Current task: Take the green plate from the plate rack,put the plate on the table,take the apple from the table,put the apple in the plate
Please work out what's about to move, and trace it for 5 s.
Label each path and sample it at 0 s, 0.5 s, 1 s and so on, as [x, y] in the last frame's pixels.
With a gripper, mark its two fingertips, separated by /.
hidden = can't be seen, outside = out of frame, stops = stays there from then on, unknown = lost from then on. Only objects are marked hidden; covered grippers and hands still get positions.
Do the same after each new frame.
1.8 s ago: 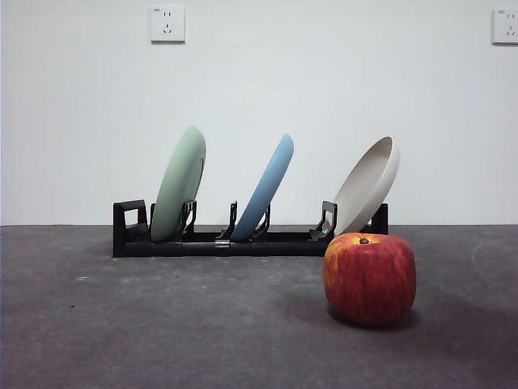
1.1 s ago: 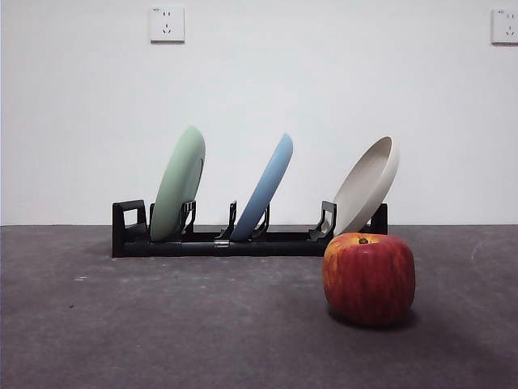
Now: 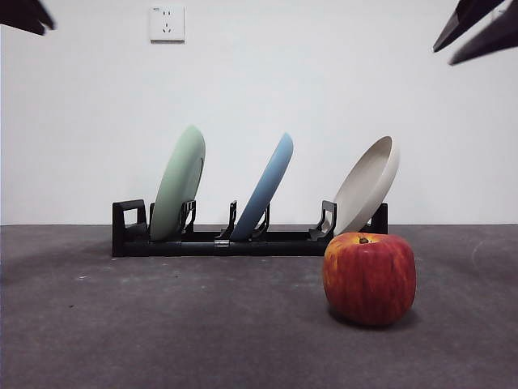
green plate: [178, 183] [178, 183] [178, 183] [181, 151] [134, 39] [157, 147] [178, 247] [186, 285] stops
red apple: [369, 279] [369, 279] [369, 279] [369, 279] [369, 279] [369, 279] [369, 279] [369, 279] [369, 279] [369, 279] [307, 174]
left gripper: [44, 34]/[54, 28] [141, 84]/[169, 65] [173, 143]/[199, 132] [195, 105]/[202, 105] outside [227, 158]/[232, 164] [236, 240]/[241, 248] [239, 204]/[279, 210] outside outside outside
right gripper: [434, 51]/[450, 63] [418, 35]/[469, 79] [418, 36]/[469, 80] [418, 35]/[469, 79] [419, 35]/[471, 76] [424, 40]/[478, 77] [426, 42]/[481, 79] [392, 54]/[455, 101] [331, 183]/[401, 197] [322, 289]/[396, 277] [268, 194]/[335, 189]

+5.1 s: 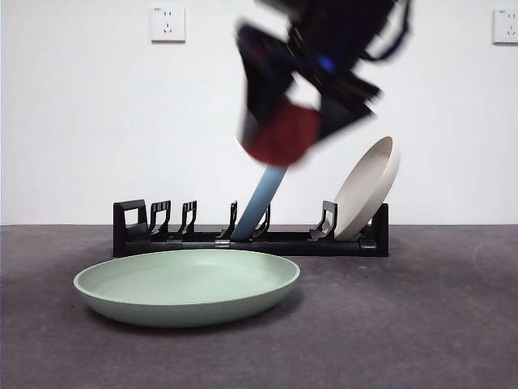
red apple: [282, 131] [207, 215] [183, 262] [183, 262] [186, 262] [183, 262] stops
left gripper: outside outside outside outside outside outside outside [97, 88]/[104, 80] [84, 122]/[93, 111] outside outside
right gripper: [244, 146]/[308, 146] [166, 235]/[229, 231] [142, 290]/[212, 276] [141, 270]/[224, 258] [157, 193]/[239, 190] outside outside [463, 108]/[466, 115] [462, 117]/[465, 126] stops

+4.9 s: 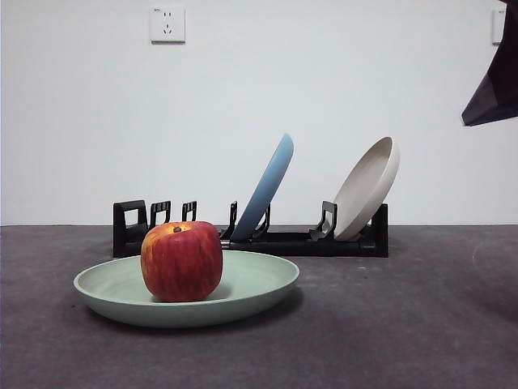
right gripper: [462, 117]/[465, 126] [462, 117]/[465, 126] [473, 107]/[477, 116] [495, 89]/[498, 97] outside outside outside outside outside outside outside

